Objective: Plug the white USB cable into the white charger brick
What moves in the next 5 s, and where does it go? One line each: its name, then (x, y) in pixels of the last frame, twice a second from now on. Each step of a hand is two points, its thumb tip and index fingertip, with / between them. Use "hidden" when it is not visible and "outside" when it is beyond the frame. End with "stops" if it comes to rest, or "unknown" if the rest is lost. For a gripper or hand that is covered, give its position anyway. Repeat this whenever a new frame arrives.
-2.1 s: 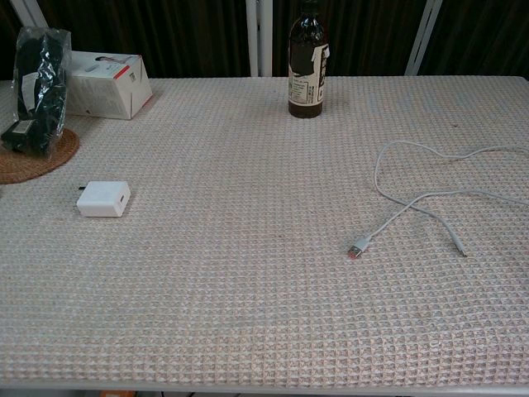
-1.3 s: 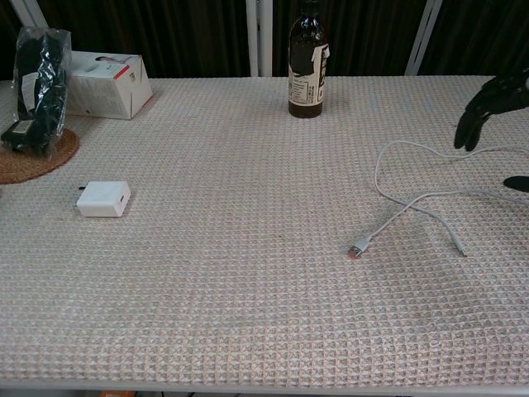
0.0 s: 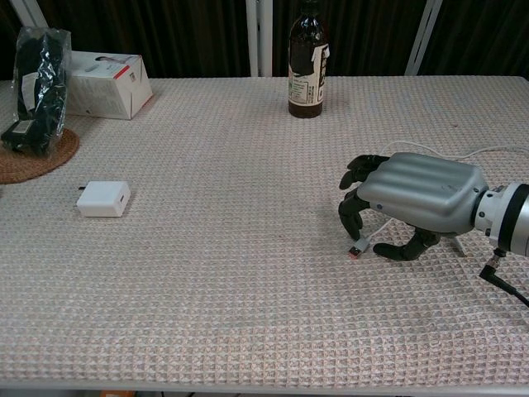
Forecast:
white charger brick: (103, 198) (103, 198) (103, 198) (103, 198) (103, 198) (103, 198) (103, 198) (106, 198) (115, 177) (138, 134) (164, 107)
white USB cable: (438, 190) (438, 190) (440, 185) (447, 179) (448, 167) (451, 167) (451, 167) (452, 167) (450, 167) (436, 166) (416, 167)
left robot hand: outside outside outside outside (53, 204)/(97, 135) (76, 219)/(103, 171) (86, 217)/(109, 180) (89, 215)/(109, 181) (101, 195)/(112, 160) (128, 153)/(127, 118) (157, 126)/(148, 91)
right robot hand: (374, 248)/(357, 239) (367, 250)/(356, 242) (369, 232)/(357, 224) (402, 181)/(390, 170) (455, 111)/(444, 97) (469, 109)/(459, 96) (476, 113)/(466, 101) (478, 116)/(469, 102) (464, 111)/(455, 98) (387, 100)/(379, 87) (303, 96)/(297, 84)

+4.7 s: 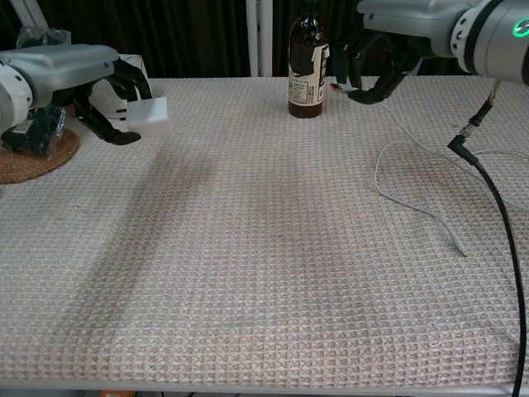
white charger brick: (148, 117) (173, 102) (183, 94) (185, 93) (187, 93) (189, 95) (189, 97) (188, 100) (187, 104) (183, 105) (161, 130)
white USB cable: (430, 165) (410, 168) (399, 169) (395, 169) (392, 169) (392, 170) (391, 170) (390, 171) (390, 172) (389, 172) (372, 179)
left robot hand: (140, 136)/(135, 101) (165, 121)/(154, 86) (176, 113)/(163, 79) (178, 112)/(165, 79) (179, 112)/(166, 79) (181, 113)/(169, 80) (181, 114)/(169, 81) (178, 118)/(169, 83) (177, 123)/(169, 86) (173, 123)/(165, 87) (148, 145)/(151, 112)
right robot hand: (349, 95)/(341, 83) (280, 96)/(274, 84) (245, 98)/(240, 86) (234, 99)/(229, 87) (227, 102)/(223, 90) (223, 103)/(219, 92) (221, 105)/(218, 93) (219, 108)/(215, 96) (218, 112)/(214, 101) (233, 129)/(230, 94) (292, 112)/(293, 66)

